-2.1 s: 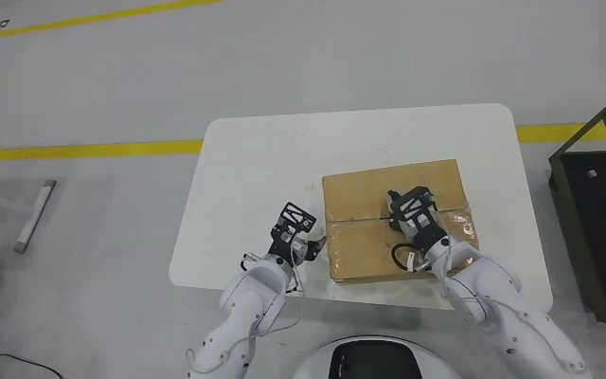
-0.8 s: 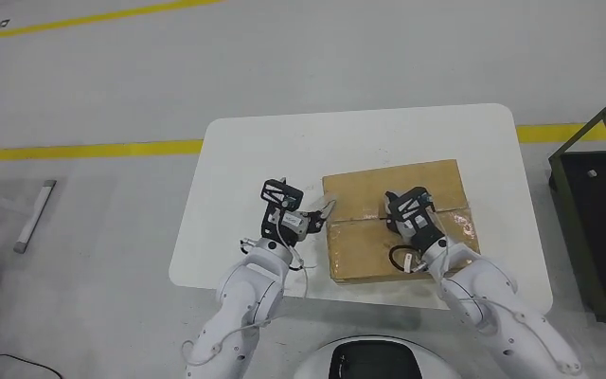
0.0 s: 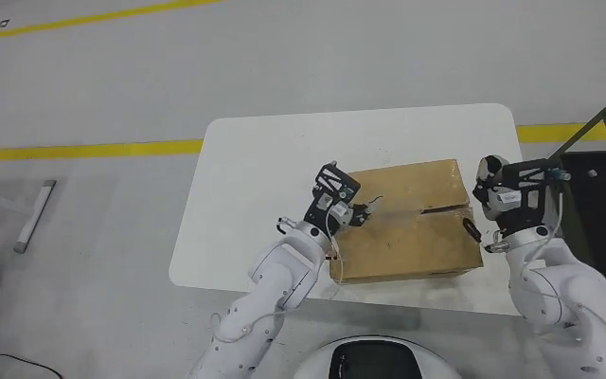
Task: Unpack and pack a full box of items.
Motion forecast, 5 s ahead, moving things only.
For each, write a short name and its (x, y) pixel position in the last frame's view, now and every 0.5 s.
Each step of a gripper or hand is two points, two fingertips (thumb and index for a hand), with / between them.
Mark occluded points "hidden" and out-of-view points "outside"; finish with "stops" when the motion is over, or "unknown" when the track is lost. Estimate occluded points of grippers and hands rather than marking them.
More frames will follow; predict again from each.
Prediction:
robot's left gripper: (329, 163)/(384, 202) (345, 155)/(400, 195) (287, 172)/(347, 200) (264, 191)/(323, 217) (268, 190)/(327, 217) (267, 188)/(326, 216) (268, 188)/(328, 216) (269, 188)/(328, 215) (272, 185)/(331, 214) (265, 186)/(324, 213) (260, 187)/(319, 213)
robot's right gripper: (480, 159)/(481, 159) (509, 172)/(513, 171) (428, 233)/(442, 212) (406, 282)/(434, 234) (402, 252)/(406, 246) (410, 227)/(410, 227) (418, 203)/(419, 203) (432, 233)/(477, 177) (459, 230)/(491, 200) (403, 240)/(428, 218) (367, 238)/(386, 220)

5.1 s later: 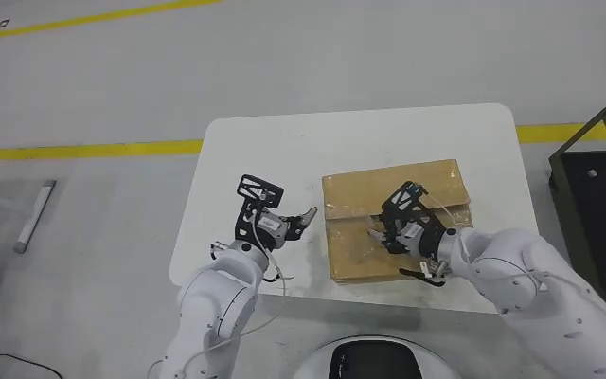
robot's left gripper: (259, 187)/(319, 213) (259, 186)/(319, 212) (291, 193)/(333, 214) (339, 210)/(339, 210) (345, 215)/(346, 215) (342, 207)/(343, 207) (343, 210)/(344, 210) (343, 209)/(344, 209) (339, 204)/(356, 214) (315, 193)/(368, 223) (325, 192)/(359, 211)
robot's right gripper: (366, 237)/(385, 218) (380, 217)/(380, 216) (380, 214)/(380, 214) (381, 216)/(385, 212) (379, 218)/(385, 211) (382, 220)/(386, 214) (380, 220)/(398, 197) (413, 206)/(467, 161) (469, 178)/(537, 157) (422, 241)/(465, 203) (408, 230)/(429, 209)

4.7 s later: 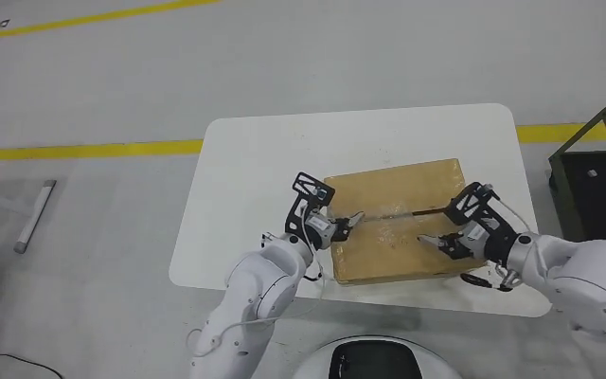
robot's left gripper: (318, 192)/(366, 218) (329, 193)/(355, 208) (339, 198)/(352, 205) (355, 205)/(355, 206) (357, 209)/(357, 209) (357, 208)/(359, 209) (328, 191)/(379, 223) (330, 186)/(378, 214) (357, 193)/(377, 206) (376, 207)/(377, 208) (374, 209)/(374, 209)
robot's right gripper: (417, 244)/(457, 204) (407, 224)/(421, 211) (415, 197)/(416, 197) (419, 204)/(420, 202) (420, 208)/(437, 186) (483, 165)/(523, 146) (468, 194)/(517, 176) (425, 240)/(464, 205) (408, 226)/(425, 209) (415, 214)/(415, 213) (419, 211)/(420, 210)

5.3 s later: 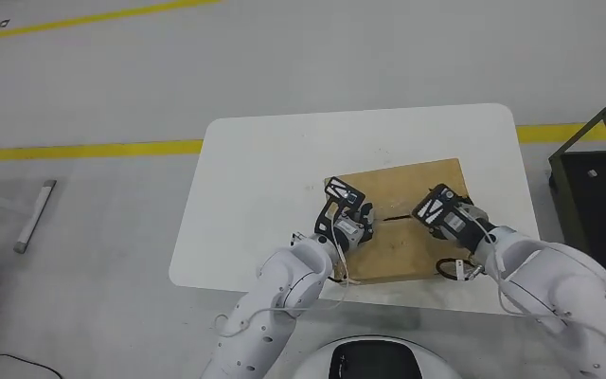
brown cardboard box: (401, 222) (401, 222) (401, 222) (401, 222) (401, 222) (401, 222) (401, 222) (401, 222) (401, 222) (392, 220) (370, 217)
robot's left gripper: (372, 209)/(373, 210) (372, 210)/(373, 210) (371, 210)/(376, 213) (322, 186)/(377, 219) (263, 187)/(320, 205) (269, 185)/(326, 205) (273, 183)/(330, 205) (276, 183)/(333, 205) (276, 181)/(333, 204) (262, 176)/(321, 199) (255, 172)/(316, 195)
robot's right gripper: (417, 208)/(433, 191) (445, 185)/(469, 168) (537, 158)/(572, 149) (493, 167)/(494, 167) (397, 192)/(398, 192) (393, 197)/(394, 197) (415, 197)/(416, 197) (436, 192)/(436, 191) (448, 182)/(449, 182) (492, 212)/(493, 212) (432, 213)/(433, 213)

